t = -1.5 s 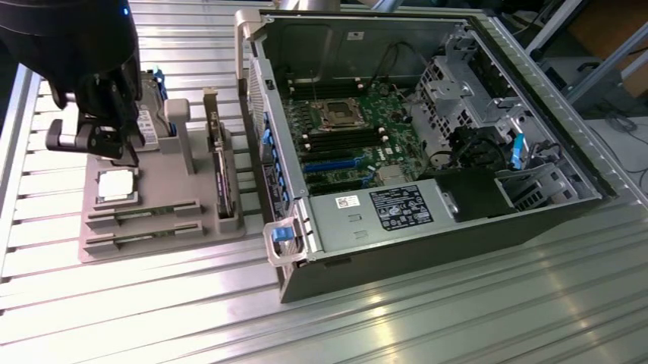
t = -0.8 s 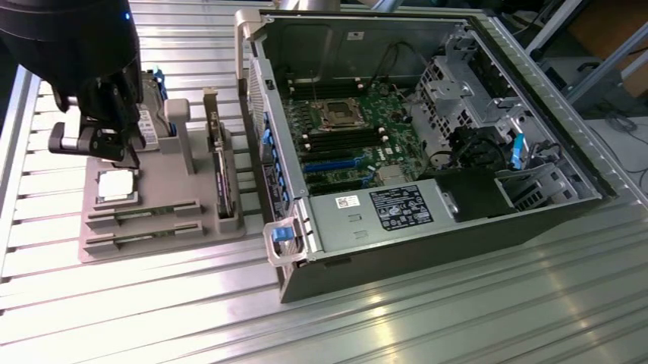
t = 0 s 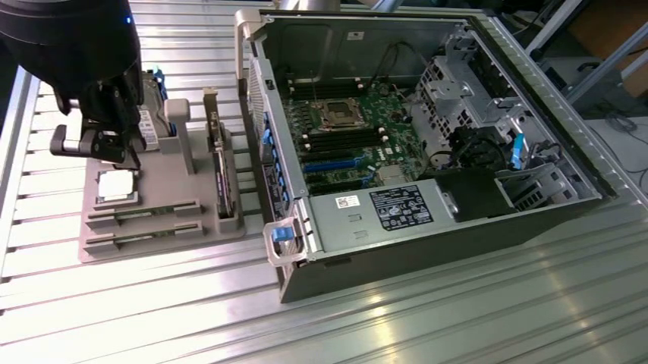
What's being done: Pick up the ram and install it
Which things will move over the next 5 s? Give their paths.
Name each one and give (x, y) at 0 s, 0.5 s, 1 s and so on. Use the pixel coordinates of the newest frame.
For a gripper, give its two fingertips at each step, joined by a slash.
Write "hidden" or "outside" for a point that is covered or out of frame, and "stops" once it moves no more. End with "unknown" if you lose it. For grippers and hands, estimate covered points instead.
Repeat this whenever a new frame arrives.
gripper: (133, 142)/(129, 159) (134, 143)/(130, 160) (135, 145)/(130, 161) (135, 146)/(131, 163) (136, 148)/(132, 165) (137, 150)/(133, 167) (138, 152)/(133, 168) stops

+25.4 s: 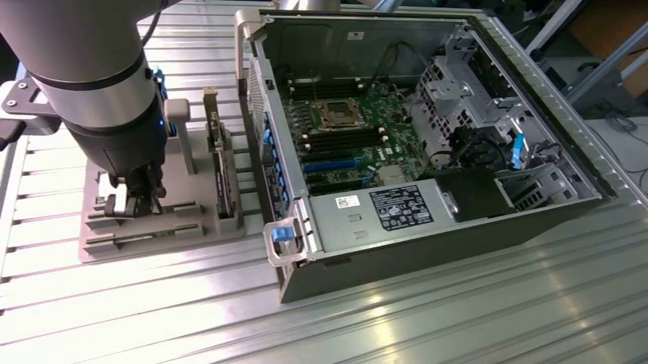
gripper: (154, 188)/(151, 203) (154, 189)/(151, 203) (154, 189)/(151, 204) (154, 191)/(152, 205) (155, 200)/(153, 215) (156, 209)/(154, 224) (157, 217)/(155, 232) (154, 219)/(153, 234) (149, 216)/(148, 231) stops

